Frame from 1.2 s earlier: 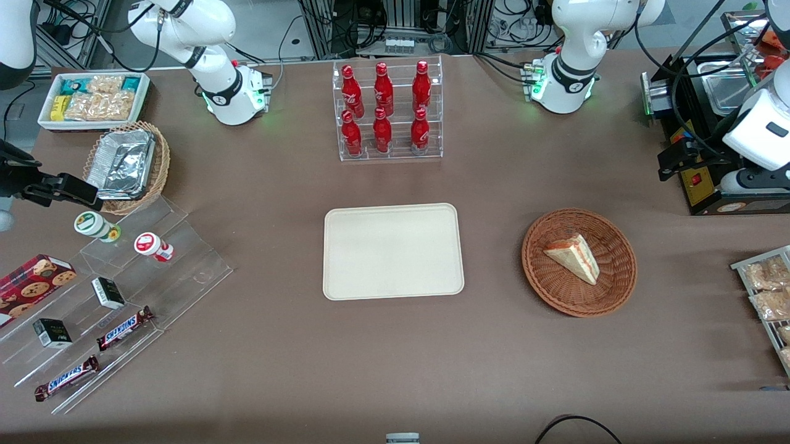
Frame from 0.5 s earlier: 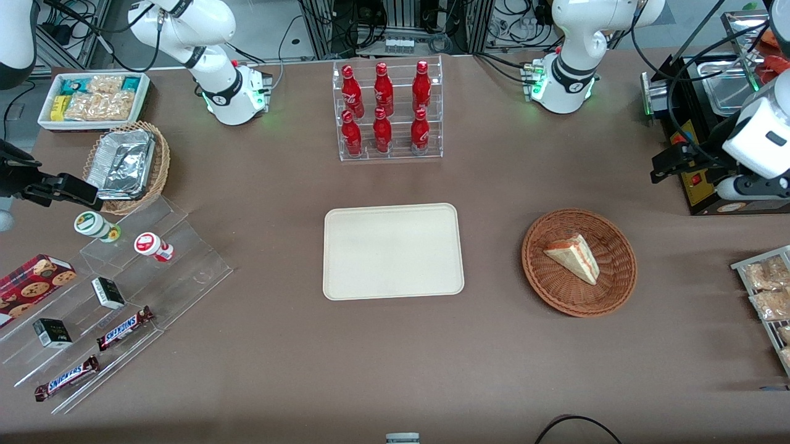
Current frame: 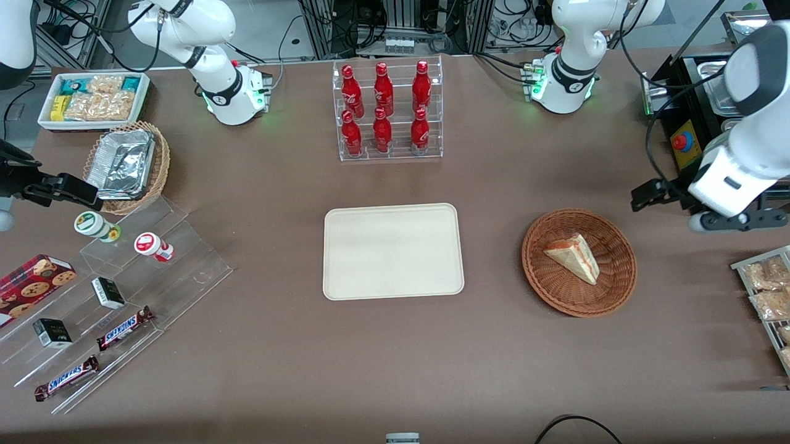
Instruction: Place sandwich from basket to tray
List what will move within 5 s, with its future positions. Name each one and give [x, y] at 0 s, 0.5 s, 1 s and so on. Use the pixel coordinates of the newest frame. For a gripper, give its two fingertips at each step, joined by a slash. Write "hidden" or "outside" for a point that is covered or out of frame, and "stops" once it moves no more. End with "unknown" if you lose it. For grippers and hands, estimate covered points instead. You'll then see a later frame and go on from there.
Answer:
triangular sandwich: [574, 258] [574, 258] [574, 258] [574, 258] [574, 258] [574, 258] [578, 260] [588, 256] [569, 255] [472, 257] [409, 248]
gripper: [636, 207]/[680, 204] [606, 240]/[639, 226] [582, 237]/[610, 218] [577, 247]/[602, 226] [569, 256]/[591, 234] [566, 258]/[585, 239] [571, 256]/[578, 248] [592, 246]/[597, 243] [567, 241]/[573, 239] [465, 238]/[472, 237] [403, 229]/[409, 229]

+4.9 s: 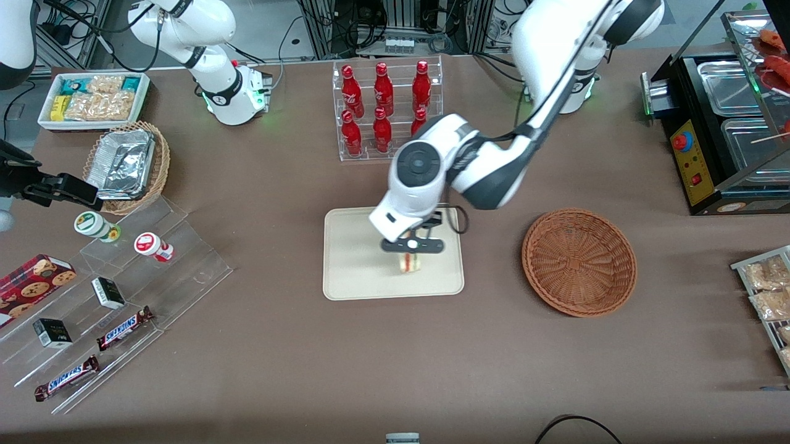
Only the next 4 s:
triangular sandwich: [410, 248] [404, 248] [398, 248] [392, 248] stops
gripper: [408, 229]/[414, 229] [391, 231]/[396, 231] [390, 236]/[395, 236] [378, 239]/[403, 238] [390, 248]/[428, 244] [469, 246]/[511, 235] [562, 218]/[609, 211] [633, 194]/[684, 191] [662, 177]/[715, 177]

